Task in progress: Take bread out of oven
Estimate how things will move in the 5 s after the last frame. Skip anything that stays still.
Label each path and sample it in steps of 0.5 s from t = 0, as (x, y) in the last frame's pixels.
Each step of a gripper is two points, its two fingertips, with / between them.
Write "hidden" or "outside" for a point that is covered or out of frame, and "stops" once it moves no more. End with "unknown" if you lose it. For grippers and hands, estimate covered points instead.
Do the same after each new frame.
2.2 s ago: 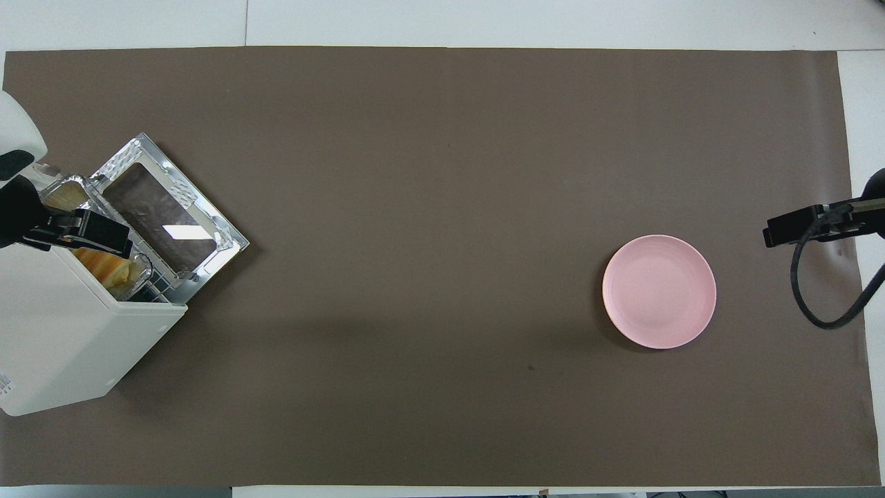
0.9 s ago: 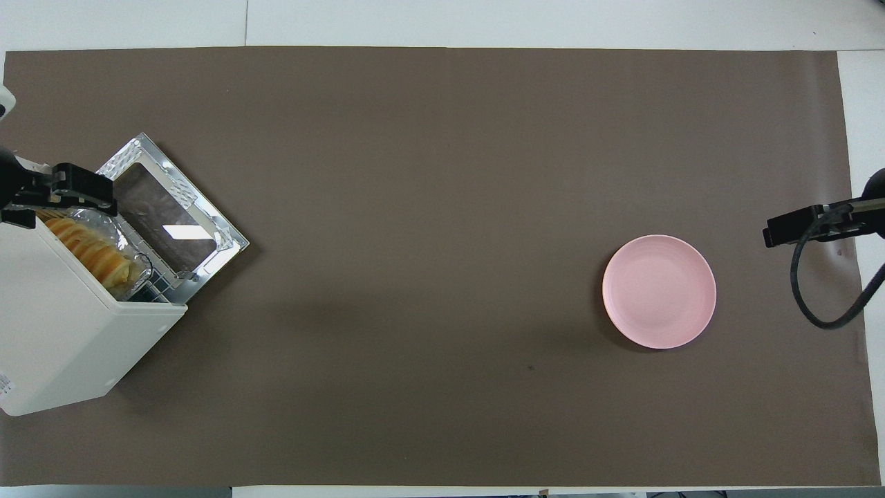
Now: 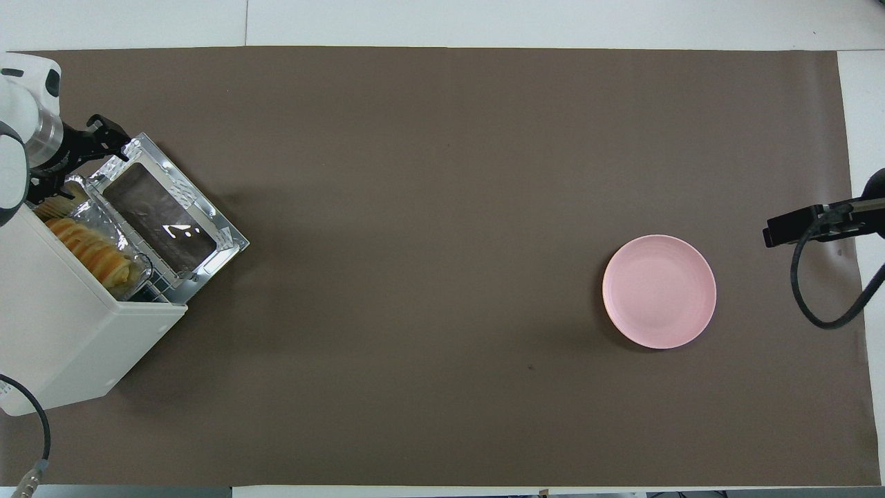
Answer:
golden bread loaf: (90, 248) (91, 248) (99, 249) hidden hidden hidden hidden (405, 253) stops
aluminium foil tray: (87, 241) (88, 241) (96, 243) (198, 248) (367, 257) (396, 257) (412, 257) stops
robot's left gripper: (116, 155)/(65, 190) (140, 182)/(99, 216) (130, 214)/(119, 223) (205, 191)/(204, 191) (399, 233)/(399, 233) (444, 244)/(444, 244) (450, 228)/(415, 231) (276, 199)/(213, 207) (126, 262)/(55, 264) (129, 265)/(56, 264) (132, 259)/(59, 258)
robot's right gripper: (848, 228)/(771, 238) (848, 228)/(771, 238) (848, 228)/(771, 238) (848, 228)/(771, 238) (848, 228)/(771, 238) (848, 228)/(771, 238) (848, 228)/(771, 238) (848, 228)/(771, 238) (846, 230)/(769, 240) (821, 230)/(745, 242) (684, 219)/(614, 224)

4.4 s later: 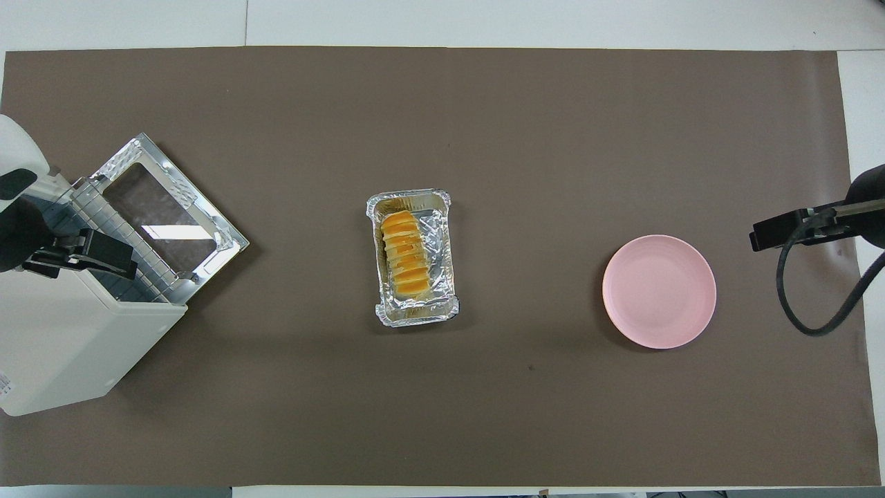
golden bread loaf: (405, 253) (405, 253) (405, 253) (405, 253) (405, 253) (406, 254) (407, 251) (424, 225) (505, 187) (585, 158) (602, 146)
aluminium foil tray: (412, 257) (412, 257) (412, 257) (412, 257) (412, 257) (413, 257) (414, 254) (431, 230) (513, 190) (595, 158) (615, 146)
robot's right gripper: (832, 230)/(757, 241) (726, 220)/(654, 228) (534, 233)/(476, 233) (473, 226)/(422, 221) (475, 220)/(426, 215) (467, 227)/(436, 226) (446, 229)/(446, 229) (464, 207)/(463, 207) (554, 151)/(553, 151) (625, 136)/(624, 136) (641, 120)/(640, 120)

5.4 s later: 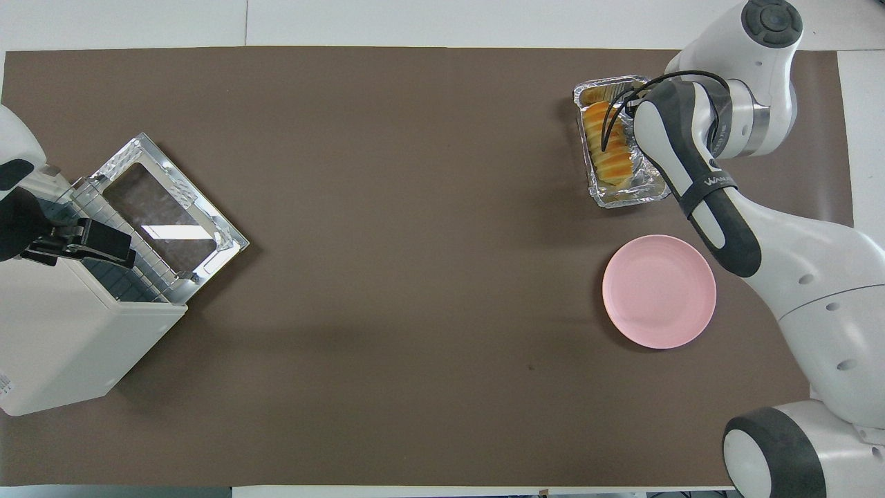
golden bread loaf: (607, 141) (607, 141) (607, 141) (607, 141) (609, 141) (616, 140) (632, 148) (668, 193) (659, 287) (651, 299) (644, 295)
robot's right gripper: (642, 119)/(641, 119) (666, 116)/(634, 118) (643, 119)/(594, 125) (638, 125)/(590, 133) (634, 129)/(589, 136) (622, 131)/(610, 133) (637, 132)/(632, 132) (673, 180)/(668, 181) (662, 277)/(657, 277) (654, 291)/(650, 292) (657, 286)/(643, 288)

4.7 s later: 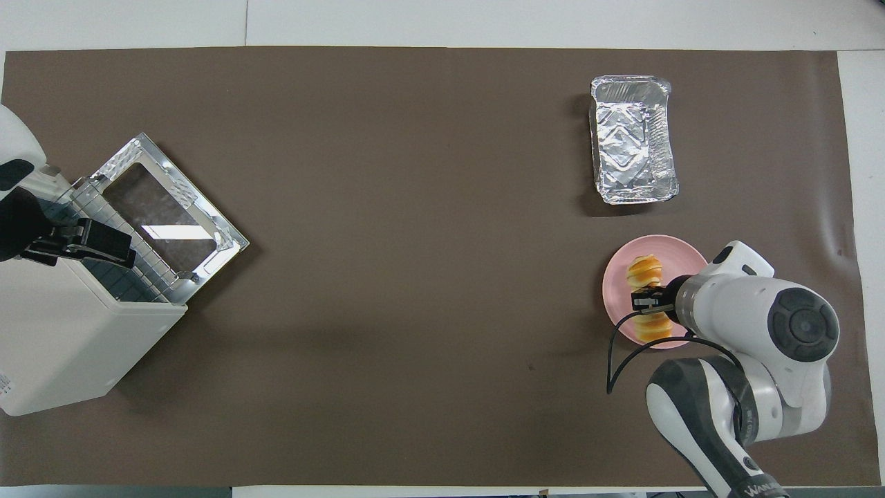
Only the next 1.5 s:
robot's right gripper: (652, 291)/(647, 291) (679, 273)/(644, 276) (759, 218)/(698, 230) (833, 211)/(763, 224)

